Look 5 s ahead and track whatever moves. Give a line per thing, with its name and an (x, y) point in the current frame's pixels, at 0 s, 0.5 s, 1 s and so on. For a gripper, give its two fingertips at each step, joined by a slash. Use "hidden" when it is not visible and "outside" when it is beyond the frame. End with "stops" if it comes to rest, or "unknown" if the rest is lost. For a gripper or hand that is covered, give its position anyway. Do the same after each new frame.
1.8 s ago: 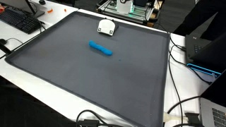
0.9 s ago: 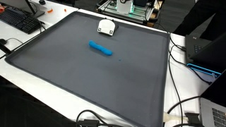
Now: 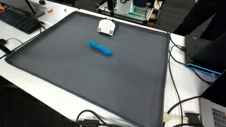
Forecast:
white dough cutter: (106, 28) (106, 28) (106, 28) (106, 28) (106, 28) (106, 27) (105, 26) (106, 23) (107, 15) (106, 22) (106, 28)
gripper: (113, 8)/(112, 16) (112, 17)/(110, 24) (110, 21)/(108, 28) (108, 22)/(106, 29) (109, 23)/(106, 29) (108, 26)/(107, 29) (108, 28)/(107, 28) (107, 25)/(106, 26) (110, 14)/(110, 15) (113, 15)/(113, 15) (112, 25)/(113, 26)

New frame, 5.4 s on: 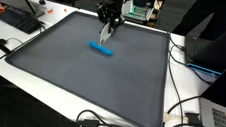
white dough cutter: (106, 34) (106, 37) (106, 40) (106, 43) (106, 47) (105, 50) (105, 51) (105, 51) (106, 50) (109, 48) (111, 45)
gripper: (107, 32)/(109, 32) (107, 34)/(108, 34) (108, 36)/(109, 37) (108, 41)/(110, 42) (108, 44)/(109, 45) (107, 47)/(108, 47) (106, 47)/(108, 48) (106, 48)/(108, 49) (107, 47)/(108, 48) (110, 45)/(111, 45) (113, 43)/(115, 44)

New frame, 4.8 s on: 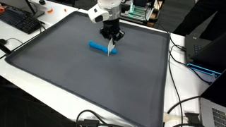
white dough cutter: (111, 46) (111, 44) (106, 41) (103, 41) (102, 44) (102, 46) (102, 47) (102, 48) (103, 48) (105, 47) (104, 46)
gripper: (112, 44)/(114, 44) (113, 41)/(114, 42) (106, 38)/(108, 38) (104, 39)/(105, 39) (104, 42)/(105, 42) (103, 43)/(105, 43) (103, 44)/(105, 44) (104, 44)/(105, 45) (105, 44)/(106, 45) (107, 44)/(108, 44) (107, 43)/(108, 44)

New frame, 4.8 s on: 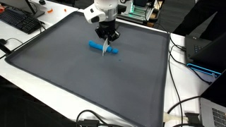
white dough cutter: (106, 47) (102, 45) (99, 43) (96, 41) (97, 43) (97, 44) (98, 45) (98, 45) (98, 45) (99, 44) (101, 43)
gripper: (107, 44)/(108, 44) (106, 42)/(107, 43) (99, 38)/(100, 39) (98, 39)/(100, 39) (99, 41)/(100, 41) (99, 41)/(100, 42) (99, 42)/(100, 42) (99, 42)/(101, 43) (100, 42)/(101, 43) (101, 41)/(102, 42) (103, 40)/(104, 40)

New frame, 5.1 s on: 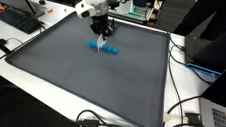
white dough cutter: (101, 42) (98, 39) (94, 38) (94, 39) (93, 41) (93, 42) (93, 43) (94, 43) (94, 43) (95, 42) (97, 42)
gripper: (103, 39)/(104, 40) (98, 36)/(100, 36) (95, 35)/(96, 35) (95, 36)/(96, 37) (95, 38)/(96, 39) (95, 39)/(96, 40) (95, 40)/(96, 41) (95, 41)/(96, 41) (96, 40)/(97, 41) (97, 39)/(98, 40) (98, 39)/(99, 39)

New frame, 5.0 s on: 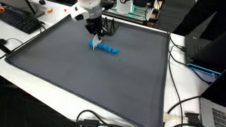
white dough cutter: (97, 42) (99, 34) (102, 26) (104, 20) (106, 21) (108, 22) (108, 24) (107, 25) (107, 26) stops
gripper: (98, 39)/(99, 39) (97, 35)/(98, 35) (100, 25)/(101, 26) (107, 20)/(107, 21) (109, 21)/(110, 22) (110, 23)/(110, 24) (110, 24)/(109, 25) (109, 25)/(109, 26) (109, 27)/(109, 27) (109, 28)/(108, 28) (109, 25)/(107, 29)

